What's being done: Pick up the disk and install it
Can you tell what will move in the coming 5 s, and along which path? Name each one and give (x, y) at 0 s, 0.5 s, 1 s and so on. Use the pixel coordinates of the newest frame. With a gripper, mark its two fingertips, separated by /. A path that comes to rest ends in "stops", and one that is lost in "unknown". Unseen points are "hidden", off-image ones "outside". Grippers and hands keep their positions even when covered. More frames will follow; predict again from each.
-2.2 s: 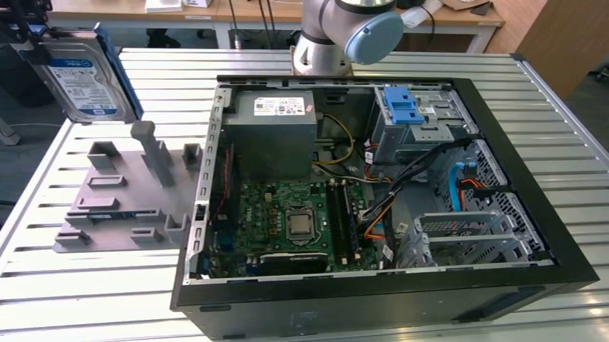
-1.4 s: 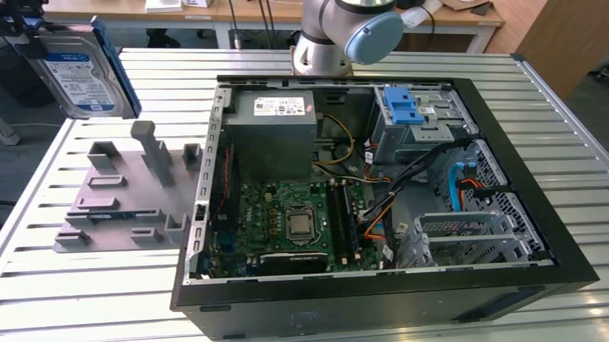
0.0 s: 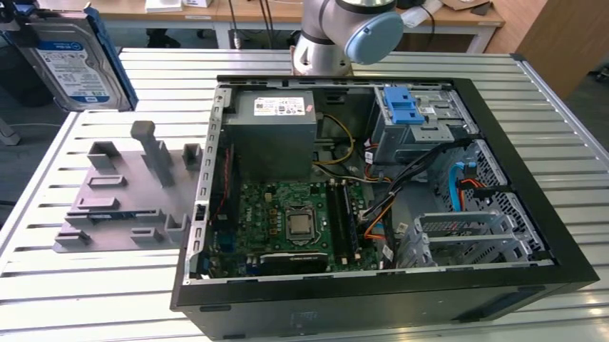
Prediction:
hard disk in blue caddy: (78, 61) (76, 58) (75, 55) (73, 52) (71, 50) (69, 46) (67, 42) (65, 38) (63, 35) (61, 33) (60, 30)
gripper: (42, 36)/(32, 47) (39, 32)/(29, 43) (39, 31)/(29, 42) (37, 29)/(27, 40) (34, 23)/(23, 34) (30, 18)/(19, 29) (28, 13)/(16, 24) (25, 9)/(14, 20) (23, 5)/(11, 16) (20, 1)/(8, 12) outside/(5, 7)

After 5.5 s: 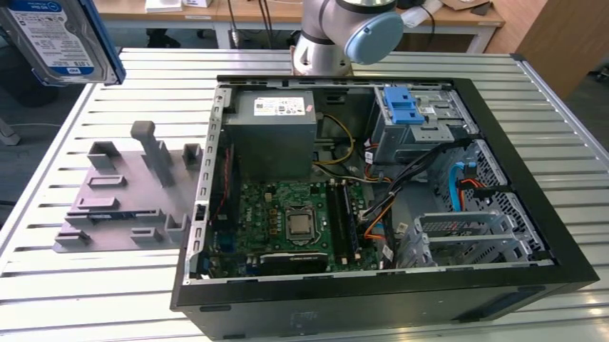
hard disk in blue caddy: (58, 28) (58, 28) (59, 27) (60, 27) (61, 24) (62, 22) (64, 21) (65, 24) (65, 28) (68, 30) (74, 31)
gripper: outside/(5, 7) outside/(5, 7) outside/(6, 7) outside/(8, 7) outside outside outside/(12, 0) outside/(12, 3) outside/(9, 6) outside/(13, 9) outside/(20, 9)

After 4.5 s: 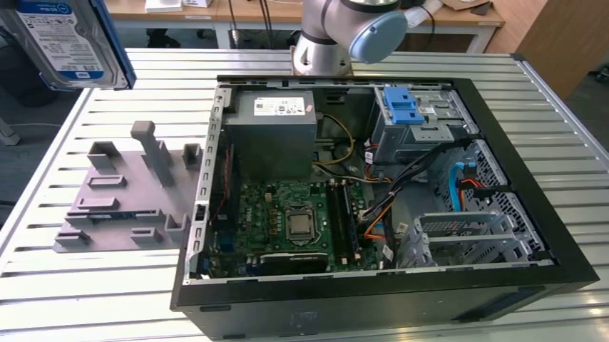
hard disk in blue caddy: (68, 30) (74, 31) (80, 32) (87, 32) (92, 33) (98, 34) (103, 35) (108, 37) (111, 39) (114, 42) (120, 43)
gripper: outside/(13, 9) outside/(20, 9) outside/(28, 10) outside/(35, 10) outside/(42, 10) outside/(49, 11) (65, 1)/(55, 12) (70, 2)/(60, 14) (70, 5)/(60, 17) (75, 7)/(65, 19) (82, 9)/(72, 21)

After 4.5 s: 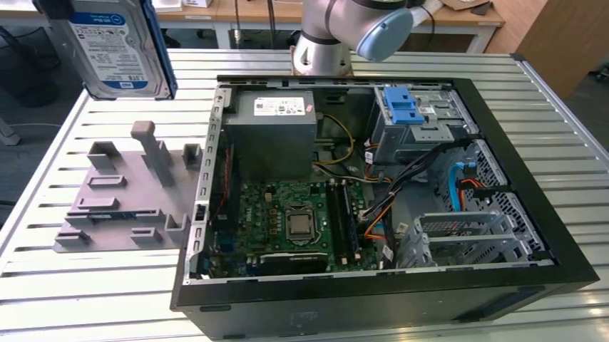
hard disk in blue caddy: (114, 42) (120, 43) (127, 45) (134, 47) (138, 48) (141, 48) (142, 48) (144, 50) (147, 51) (156, 54) (169, 55)
gripper: (75, 7)/(65, 19) (82, 9)/(72, 21) (89, 10)/(79, 22) (95, 11)/(86, 23) (100, 12)/(91, 24) (103, 12)/(94, 24) (103, 12)/(94, 24) (104, 12)/(95, 24) (108, 14)/(99, 27) (117, 17)/(108, 29) (131, 18)/(123, 31)

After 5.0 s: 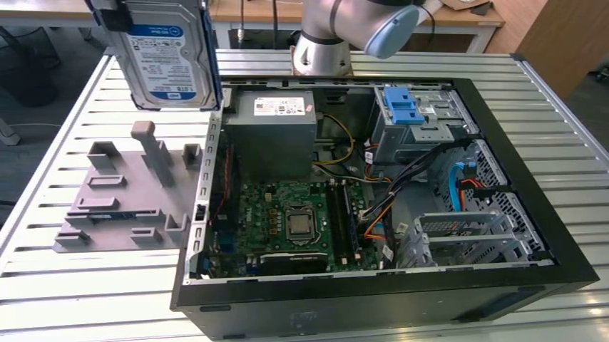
hard disk in blue caddy: (169, 55) (181, 57) (192, 59) (204, 60) (216, 61) (228, 63) (240, 65) (253, 66) (258, 66) (261, 66) (263, 66)
gripper: (131, 18)/(123, 31) (143, 20)/(137, 33) (157, 22)/(151, 35) (171, 23)/(165, 36) (183, 25)/(178, 38) (196, 26)/(192, 39) (209, 28)/(206, 41) (222, 29)/(220, 42) (229, 30)/(227, 43) stops

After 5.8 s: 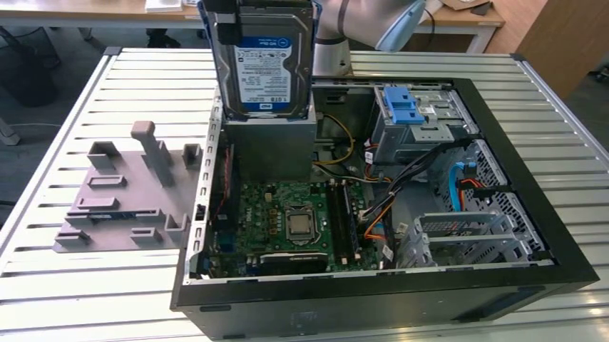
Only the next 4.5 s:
hard disk in blue caddy: (265, 66) (268, 67) (275, 68) (285, 69) (293, 69) (301, 69) (309, 69) (315, 70) (319, 71) (323, 71)
gripper: (234, 30)/(232, 43) (236, 31)/(233, 45) (242, 34)/(240, 48) (254, 35)/(252, 48) (263, 35)/(262, 49) (272, 35)/(271, 49) (279, 35)/(279, 49) (285, 36)/(286, 49) (291, 36)/(291, 49) (294, 36)/(294, 50)

